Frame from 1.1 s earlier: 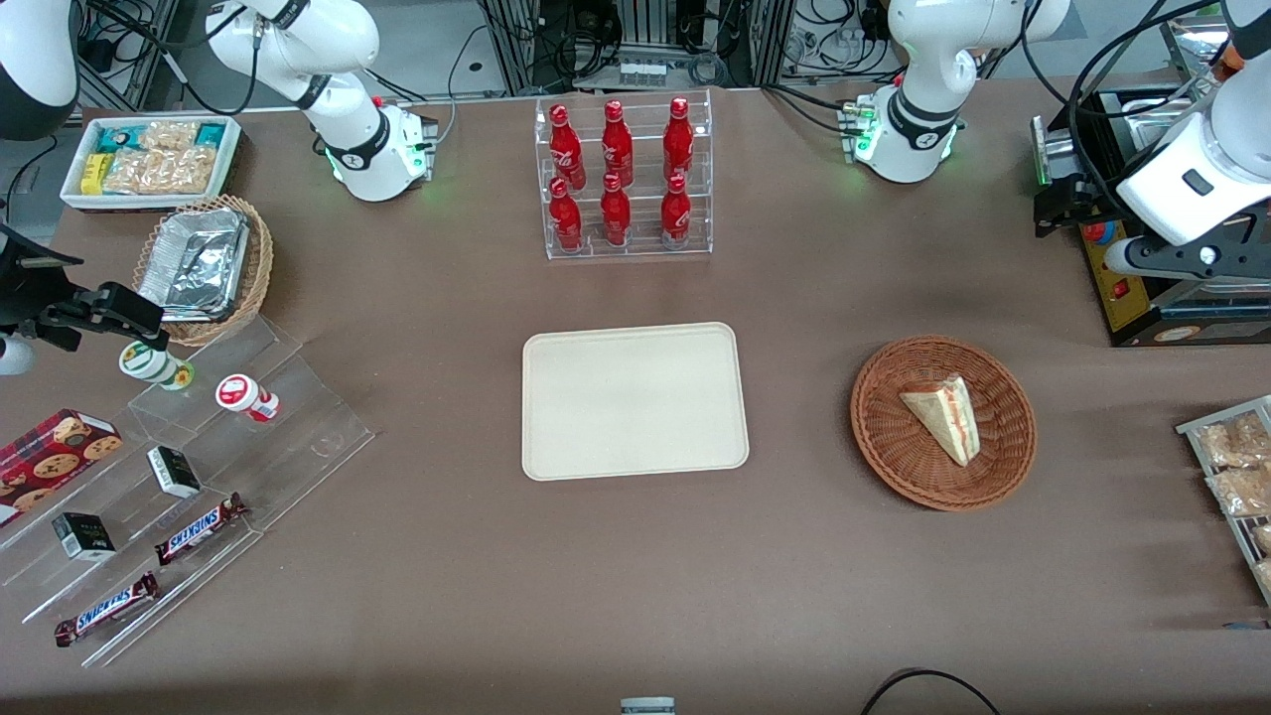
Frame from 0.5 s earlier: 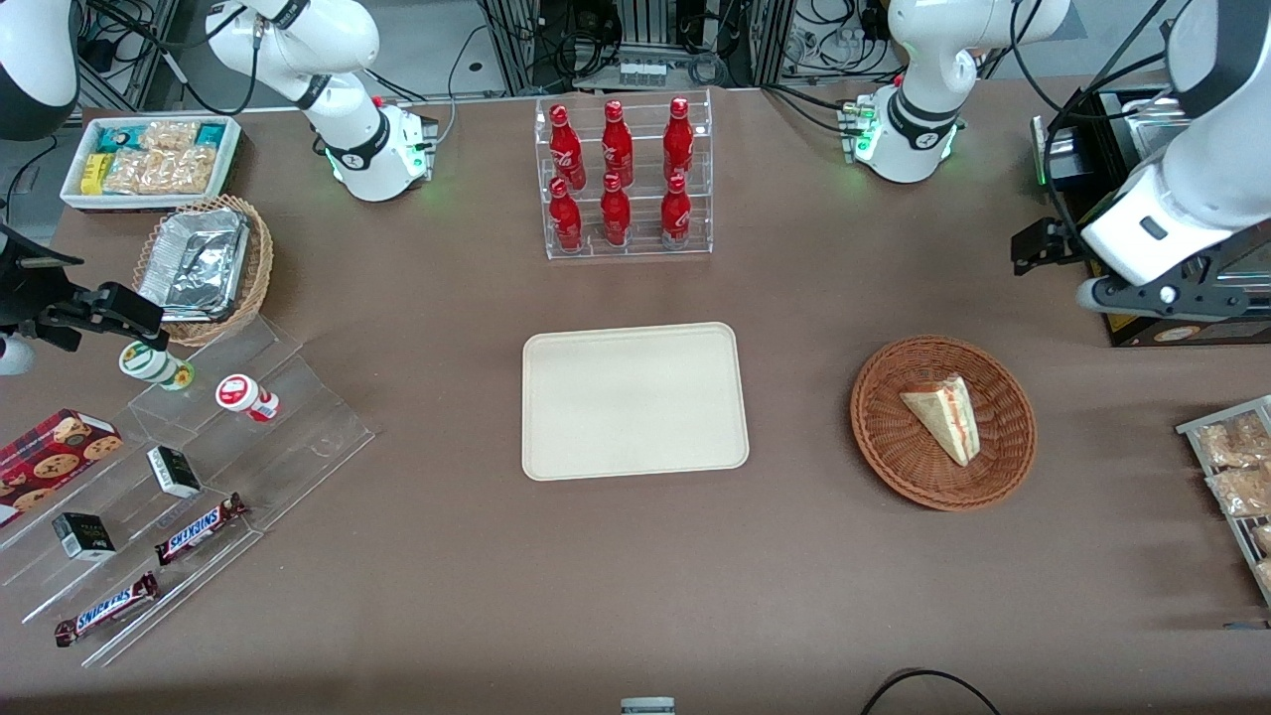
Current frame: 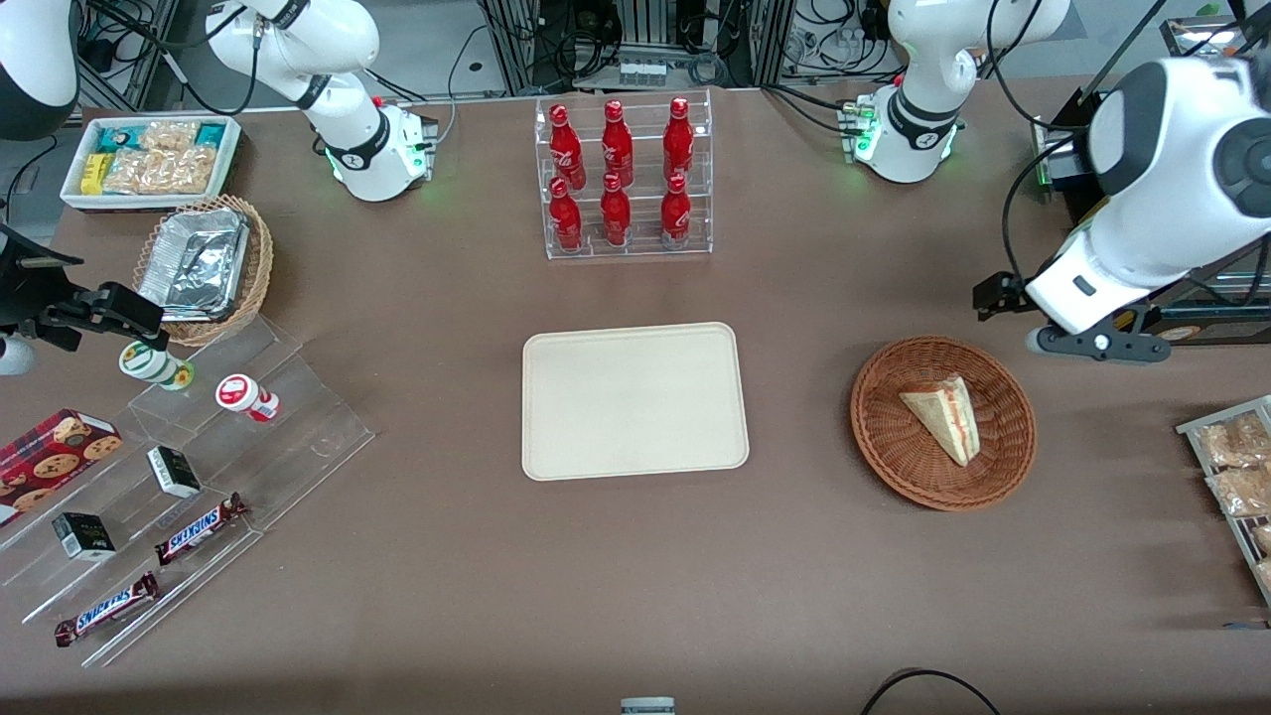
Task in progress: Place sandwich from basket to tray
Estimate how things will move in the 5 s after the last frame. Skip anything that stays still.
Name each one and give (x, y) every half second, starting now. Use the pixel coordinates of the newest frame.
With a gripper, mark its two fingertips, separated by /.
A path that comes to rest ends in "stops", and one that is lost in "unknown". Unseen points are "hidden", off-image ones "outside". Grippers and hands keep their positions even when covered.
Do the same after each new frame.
triangular sandwich: (947, 417) (947, 417) (947, 417) (947, 417) (947, 416) (944, 411) (941, 407) (918, 402) (836, 398) (739, 396) (682, 396)
gripper: (984, 314)/(1055, 321) (958, 354)/(1022, 359) (944, 389)/(999, 376) (937, 405)/(976, 370) (931, 413)/(969, 379) (927, 420)/(965, 387) (935, 407)/(950, 394) (922, 381)/(931, 377) (836, 365)/(845, 364) (727, 366)/(736, 364) (662, 369)/(670, 367)

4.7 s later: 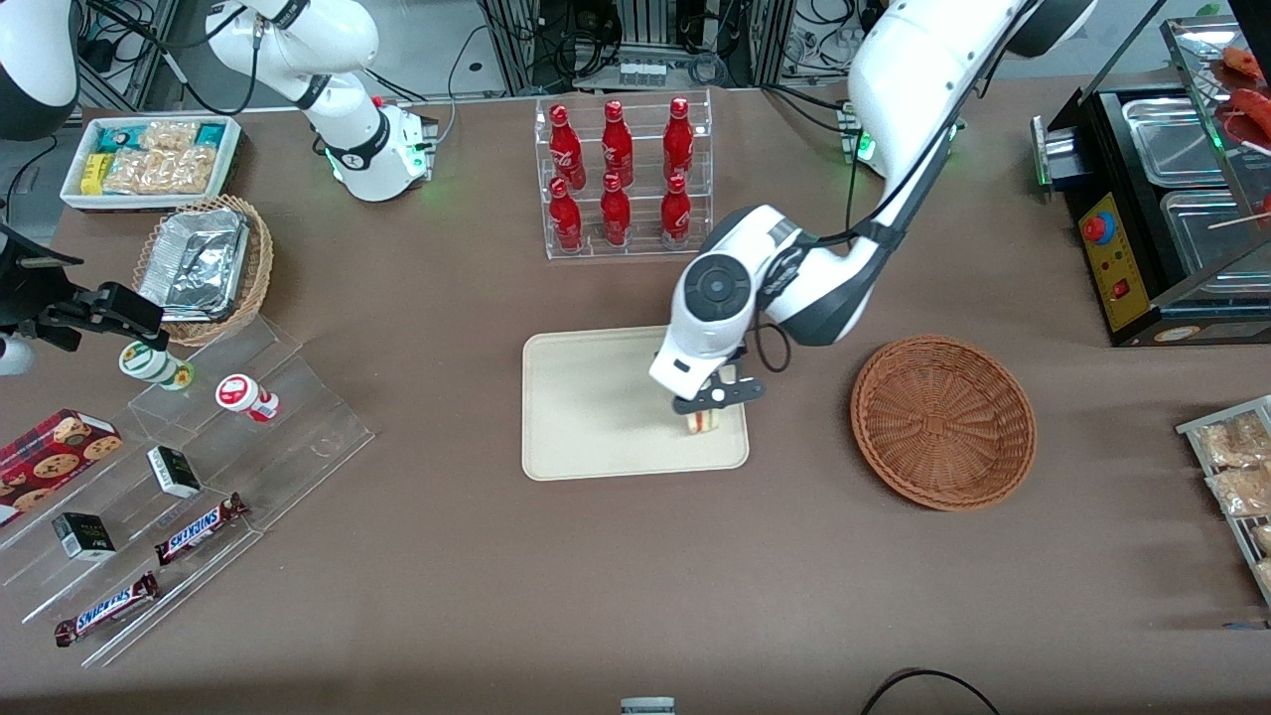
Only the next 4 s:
triangular sandwich: (697, 395) (669, 396) (640, 397) stops
gripper: (692, 368)/(700, 366) (640, 371)/(648, 369) (628, 372)/(636, 371) (633, 378)/(641, 376) (618, 383)/(646, 377) (622, 379)/(678, 366) (706, 378)/(770, 366) (800, 371)/(868, 366) (903, 324)/(975, 329)

